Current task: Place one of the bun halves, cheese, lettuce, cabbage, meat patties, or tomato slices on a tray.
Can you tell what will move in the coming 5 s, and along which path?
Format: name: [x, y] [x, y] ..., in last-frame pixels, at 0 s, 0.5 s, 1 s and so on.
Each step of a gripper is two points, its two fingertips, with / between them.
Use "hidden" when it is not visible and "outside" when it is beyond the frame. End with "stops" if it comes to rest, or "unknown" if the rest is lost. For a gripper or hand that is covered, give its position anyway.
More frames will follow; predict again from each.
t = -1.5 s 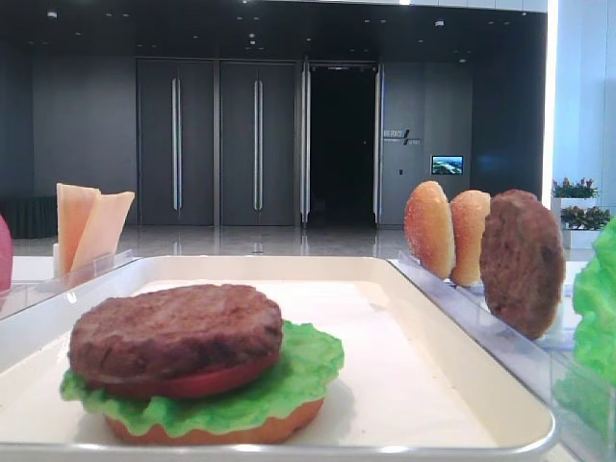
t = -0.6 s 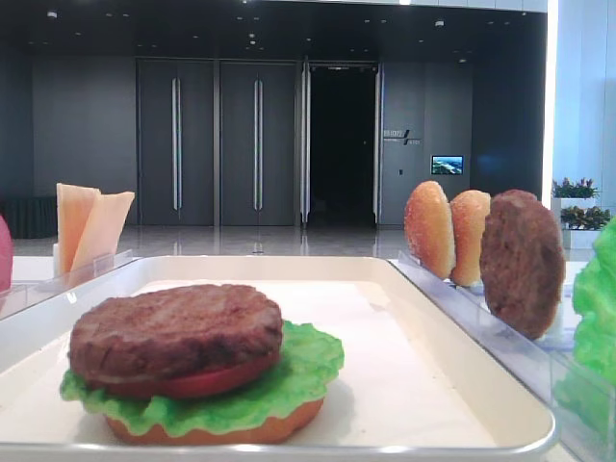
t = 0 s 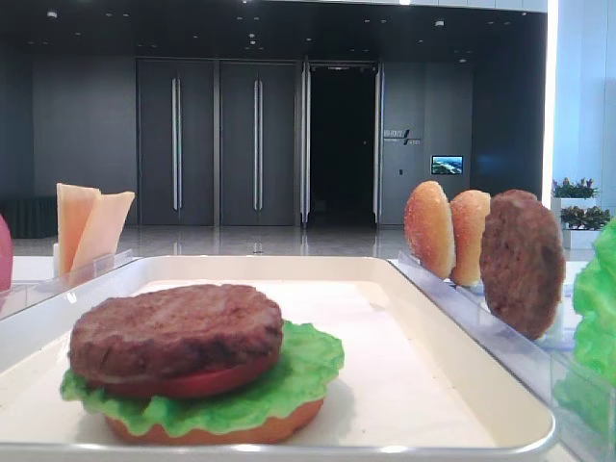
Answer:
robot's left gripper: outside outside outside outside outside/[9, 172] outside/[22, 172] outside/[73, 171] [44, 169]/[118, 169] [81, 179]/[150, 174] [102, 199]/[165, 194] [101, 216]/[137, 215]

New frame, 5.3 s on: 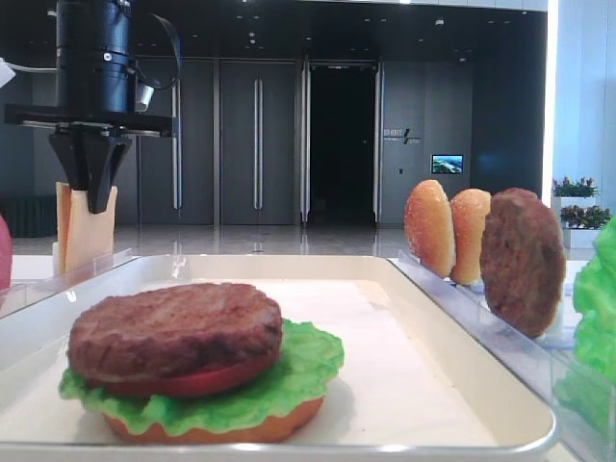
pale orange cheese slice: [90, 237] [98, 174] [106, 111] [120, 64] [144, 43] [165, 59] [183, 106] [182, 158] [158, 214] [151, 245] [146, 277]
robot's left gripper: [92, 217]/[97, 217] [116, 184]/[119, 184] [116, 86]/[119, 86] [107, 15]/[112, 12] [113, 12]/[118, 8] [156, 25]/[160, 21] [197, 64]/[201, 58] [153, 119]/[157, 111] [136, 169]/[140, 162] [134, 209]/[138, 202] [112, 241]/[137, 211]

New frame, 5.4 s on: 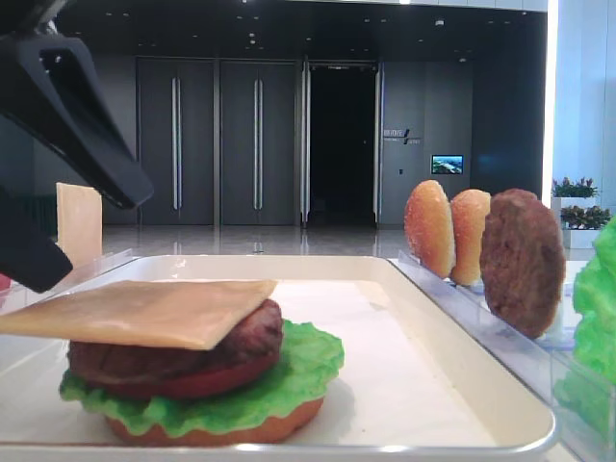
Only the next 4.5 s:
robot's left gripper: [77, 281]/[149, 211] [105, 159]/[166, 103] outside outside outside outside outside outside outside outside

